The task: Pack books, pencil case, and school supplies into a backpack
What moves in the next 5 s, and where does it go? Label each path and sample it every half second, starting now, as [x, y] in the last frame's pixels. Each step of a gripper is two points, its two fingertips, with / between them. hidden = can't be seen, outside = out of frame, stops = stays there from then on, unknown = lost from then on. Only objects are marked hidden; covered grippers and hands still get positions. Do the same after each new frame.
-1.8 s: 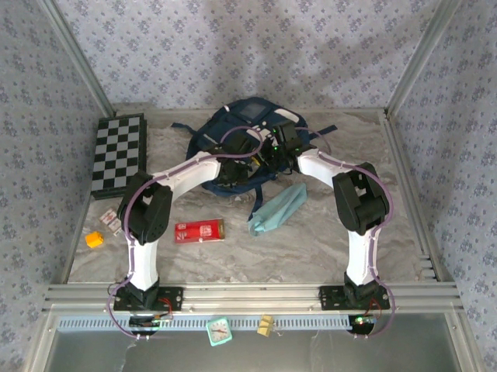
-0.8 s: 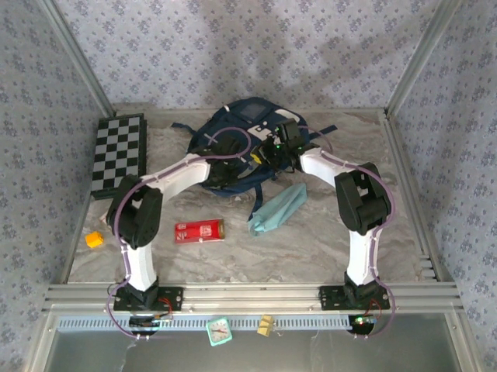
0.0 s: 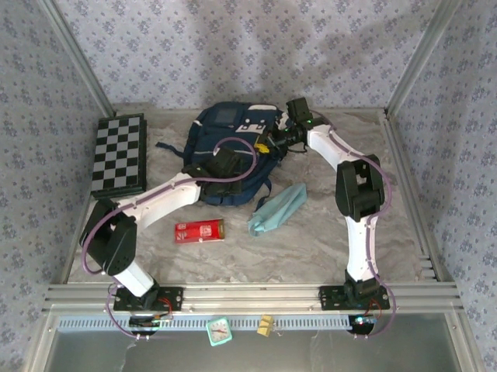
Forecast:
left gripper: [241, 184]/[242, 187] [238, 185]/[239, 188] [234, 186]/[235, 189] [232, 186]/[233, 189] [231, 187]/[231, 190] [224, 189]/[225, 192] [219, 193]/[220, 196] [212, 189]/[213, 192] [204, 175]/[206, 178] stops
right gripper: [256, 145]/[259, 149] [251, 157]/[254, 162] [246, 170]/[249, 175] [249, 167]/[257, 177] [254, 161]/[268, 176] [245, 159]/[253, 168] [243, 157]/[245, 160] [248, 152]/[250, 155] [251, 149]/[252, 152] [252, 149]/[254, 152] [250, 153]/[251, 156]

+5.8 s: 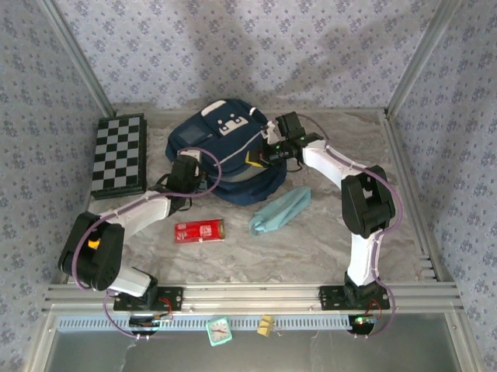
navy blue backpack: [228, 150] [228, 152] [228, 152] [228, 152] [228, 152] [227, 151] [226, 151] [244, 159] [248, 160] stops
light teal pencil case: [281, 210] [281, 210] [280, 211] [280, 210] [293, 204] [301, 198] [301, 193] [274, 164] [257, 150] [251, 149] hidden
left gripper: [207, 181]/[209, 184] [211, 181]/[214, 190] [236, 201]/[236, 209] [246, 207]/[245, 215] [254, 188]/[255, 194] [260, 170]/[261, 173] [261, 158]/[262, 161] [265, 130]/[267, 133] [258, 129]/[259, 132] stops
right gripper: [246, 160]/[248, 163] [250, 168]/[265, 175] [266, 200]/[286, 212] [278, 210]/[291, 221] [294, 205]/[299, 211] [303, 199]/[307, 204] [303, 193]/[308, 198] [276, 162]/[280, 166] [261, 153]/[265, 158] [253, 157]/[257, 162] [256, 157]/[260, 162]

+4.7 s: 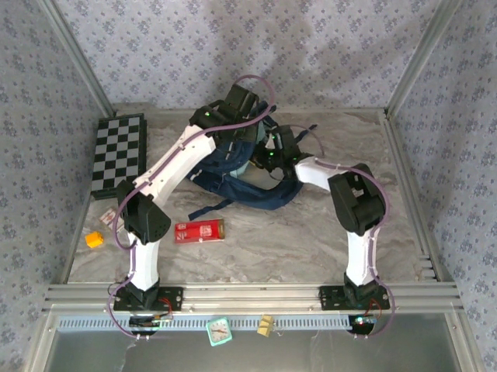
navy blue backpack: [248, 160] [248, 160] [247, 161] [246, 161] [245, 160] [244, 159] [244, 157] [248, 151] [251, 147] stops
left gripper: [257, 130]/[258, 133] [257, 133]/[258, 136] [257, 136]/[258, 139] [254, 140]/[254, 144] [241, 151]/[237, 161] [228, 162]/[220, 178] [224, 167]/[215, 184] [235, 164]/[230, 174] [243, 162]/[241, 166] stops
right gripper: [250, 159]/[254, 164] [259, 155]/[263, 161] [269, 151]/[273, 158] [275, 151]/[279, 158] [267, 164]/[270, 170] [259, 177]/[261, 182] [259, 179]/[261, 184] [273, 166]/[274, 171] [279, 161]/[279, 166] [250, 184]/[251, 193] [241, 175]/[242, 180]

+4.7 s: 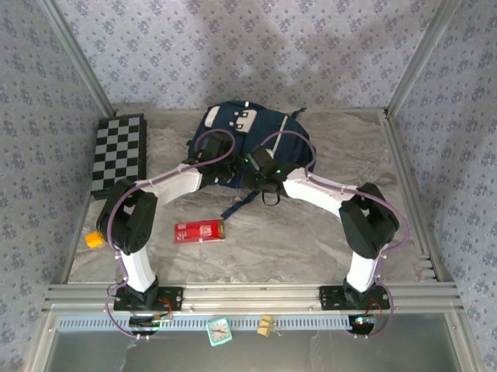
left gripper: [242, 162]/[241, 166] [238, 162]/[237, 166] [238, 163]/[236, 167] [237, 163]/[235, 167] [235, 162]/[233, 166] [231, 162]/[229, 166] [225, 154]/[222, 158] [222, 150]/[216, 161] [230, 164]/[220, 184] [235, 171]/[229, 184] [227, 166]/[224, 171]
right gripper: [242, 177]/[244, 184] [240, 173]/[241, 177] [253, 175]/[255, 179] [245, 177]/[247, 180] [246, 179]/[247, 183] [258, 182]/[259, 186] [256, 184]/[258, 189] [244, 184]/[245, 189] [243, 184]/[245, 188] [242, 184]/[244, 189] [258, 181]/[260, 185]

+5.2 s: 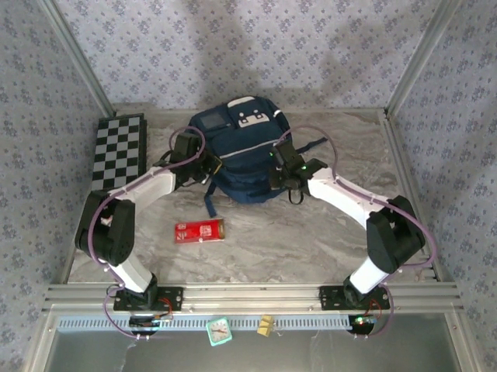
navy blue backpack: [243, 150] [250, 150] [250, 150] [251, 150] [251, 150] [249, 151] [242, 152] [236, 154] stops
left gripper: [221, 163]/[219, 167] [206, 143]/[203, 148] [218, 155]/[212, 166] [230, 167]/[222, 183] [235, 173]/[230, 184] [234, 176]/[233, 180] [214, 169]/[212, 173] [198, 163]/[195, 167] stops
right gripper: [269, 177]/[271, 182] [239, 186]/[241, 191] [239, 186]/[240, 190] [238, 185]/[240, 190] [238, 186]/[240, 190] [242, 185]/[243, 190] [257, 181]/[260, 189] [266, 179]/[270, 189] [245, 181]/[252, 192] [238, 183]/[244, 191] [248, 181]/[251, 186]

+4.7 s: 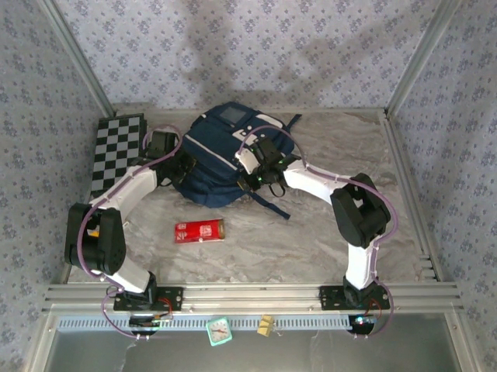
navy blue backpack: [233, 154] [231, 155] [230, 158] [229, 160] [230, 160] [235, 160] [240, 161] stops
left gripper: [196, 161]/[193, 165] [195, 161]/[193, 165] [189, 160]/[187, 164] [178, 150]/[176, 160] [188, 158]/[180, 174] [203, 165]/[196, 177] [213, 160]/[210, 166] [223, 164]/[222, 174] [238, 177]/[238, 190] [241, 183]/[241, 190] [236, 185]/[236, 189]
right gripper: [238, 183]/[243, 189] [254, 179]/[257, 184] [255, 181]/[258, 186] [253, 178]/[255, 187] [241, 165]/[244, 175] [239, 161]/[240, 168] [246, 164]/[247, 170] stops

